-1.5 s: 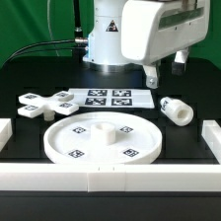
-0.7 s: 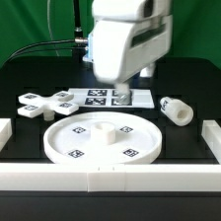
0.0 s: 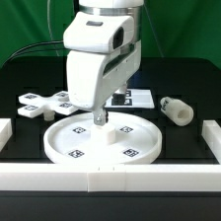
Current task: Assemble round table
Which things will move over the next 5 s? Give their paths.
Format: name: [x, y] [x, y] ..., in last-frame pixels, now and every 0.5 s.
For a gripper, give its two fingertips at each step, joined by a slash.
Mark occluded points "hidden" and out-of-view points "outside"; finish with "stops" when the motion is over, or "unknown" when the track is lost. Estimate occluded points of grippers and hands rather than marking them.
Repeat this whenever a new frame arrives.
white round tabletop: [103, 140] [103, 140] [103, 140] [104, 138] [114, 139] [130, 141] [146, 143] [152, 143] stops
gripper: [102, 123]/[116, 107] [97, 138]/[111, 119] [95, 146]/[109, 127] [98, 142]/[107, 130] [100, 142]/[108, 130] [125, 147]/[131, 134] [140, 150]/[145, 137] [147, 149]/[152, 136] [145, 153]/[153, 134] [140, 127]/[156, 112] [176, 100]/[197, 91]

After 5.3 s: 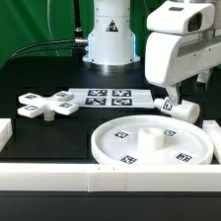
white cylindrical table leg: [179, 110] [179, 110] [179, 110] [179, 110] [179, 110] [179, 110] [179, 110] [178, 104] [170, 86] [169, 81] [170, 77]
gripper: [180, 103]/[199, 93] [175, 94]/[199, 89] [172, 92]/[196, 88] [170, 94]/[194, 90] [171, 105]/[194, 100] [173, 115]/[195, 110] [177, 114]/[191, 111] [178, 112]/[192, 109] [169, 91]/[183, 85] [171, 97]/[186, 91] [164, 75]/[182, 72]

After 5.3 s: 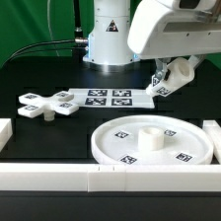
white cylindrical table leg: [172, 77] [167, 71] [161, 77] [155, 83] [150, 88] [150, 91] [162, 96] [159, 101] [158, 105] [158, 109] [154, 112]
gripper: [165, 78]/[183, 75] [157, 70]/[179, 68] [149, 74]/[172, 73] [136, 71]/[160, 73] [137, 80]/[162, 80] [138, 86]/[163, 86] [151, 89]/[176, 88] [147, 95]/[171, 93] [146, 100]/[170, 98] [146, 104]/[170, 102] [139, 104]/[175, 101]

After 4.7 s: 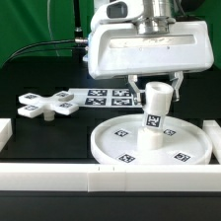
white cylindrical table leg: [157, 110] [151, 113] [151, 113] [151, 113] [151, 113] [151, 113] [151, 113] [151, 113] [152, 113] [153, 113] [151, 110]
gripper: [145, 104]/[169, 102] [136, 100]/[174, 97] [133, 80]/[173, 78] [135, 82]/[175, 79] [146, 86]/[184, 78] [138, 91]/[173, 83] [138, 95]/[172, 87] [140, 103]/[171, 93] [144, 102]/[164, 96] [144, 102]/[165, 96] [139, 100]/[165, 99]

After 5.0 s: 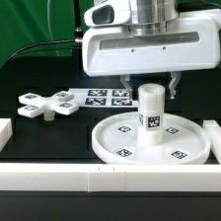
gripper: [139, 100]/[165, 99] [140, 100]/[165, 100] [144, 98]/[162, 102] [149, 98]/[161, 104] [149, 96]/[169, 104] [145, 99]/[178, 102] [142, 102]/[183, 99] [142, 104]/[183, 96] [149, 105]/[182, 94] [157, 106]/[174, 95] [161, 107]/[166, 95]

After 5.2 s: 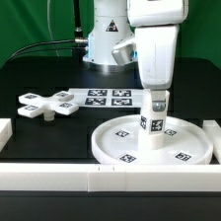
white cylindrical table leg: [154, 114] [154, 114] [154, 114] [152, 114] [153, 114] [155, 113] [154, 113] [151, 113] [150, 113] [151, 114] [152, 114]
gripper: [160, 109]/[161, 97] [160, 111]/[149, 99] [161, 113]/[147, 102] [156, 111]/[148, 104] [152, 112]/[154, 103] [148, 111]/[162, 104] [143, 110]/[165, 105] [138, 108]/[164, 106] [138, 107]/[163, 107] [143, 105]/[162, 109] [148, 105]/[161, 110]

